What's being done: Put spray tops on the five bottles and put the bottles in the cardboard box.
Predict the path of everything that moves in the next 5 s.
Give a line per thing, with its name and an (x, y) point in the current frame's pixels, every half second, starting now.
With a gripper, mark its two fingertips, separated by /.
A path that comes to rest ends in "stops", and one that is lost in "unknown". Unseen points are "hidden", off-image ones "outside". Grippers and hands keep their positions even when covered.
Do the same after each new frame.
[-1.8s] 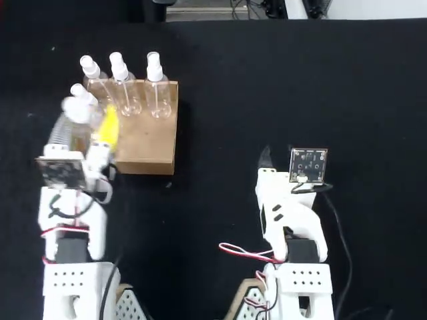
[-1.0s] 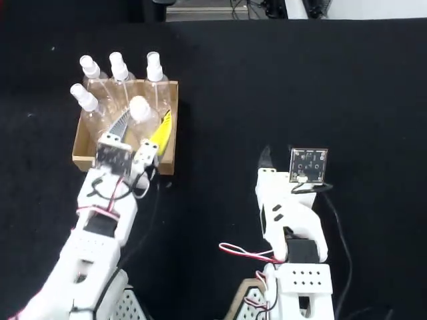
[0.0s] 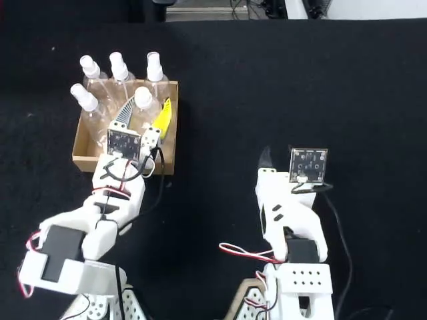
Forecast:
clear spray bottle: (145, 115) (148, 116) (150, 119) (151, 122) (152, 122) (147, 114) (146, 112) (145, 117) (145, 116) (146, 121) (146, 125)
left gripper: (135, 95)/(169, 98) (138, 100)/(169, 103) (139, 102)/(172, 106) (139, 104)/(174, 108) (142, 102)/(177, 107) (137, 101)/(171, 105) (135, 105)/(169, 108) (135, 107)/(169, 109) (135, 107)/(171, 110) (135, 107)/(180, 114) (133, 107)/(178, 114)

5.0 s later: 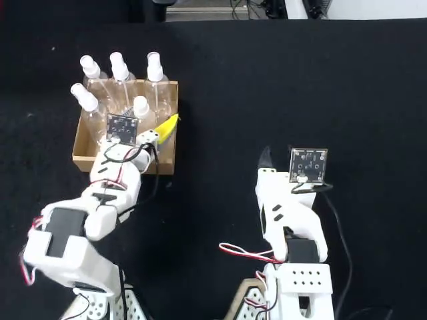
left gripper: (133, 107)/(178, 114) (121, 120)/(166, 127) (96, 118)/(145, 121) (85, 143)/(115, 143) (91, 193)/(101, 189) (97, 215)/(105, 211) stops
right gripper: (268, 145)/(290, 145) (268, 145)/(290, 145) (268, 145)/(290, 145) (268, 145)/(282, 145) (255, 148)/(262, 147) (248, 184)/(254, 182) (253, 202)/(259, 201) (266, 206)/(272, 205) (271, 207)/(277, 207) stops

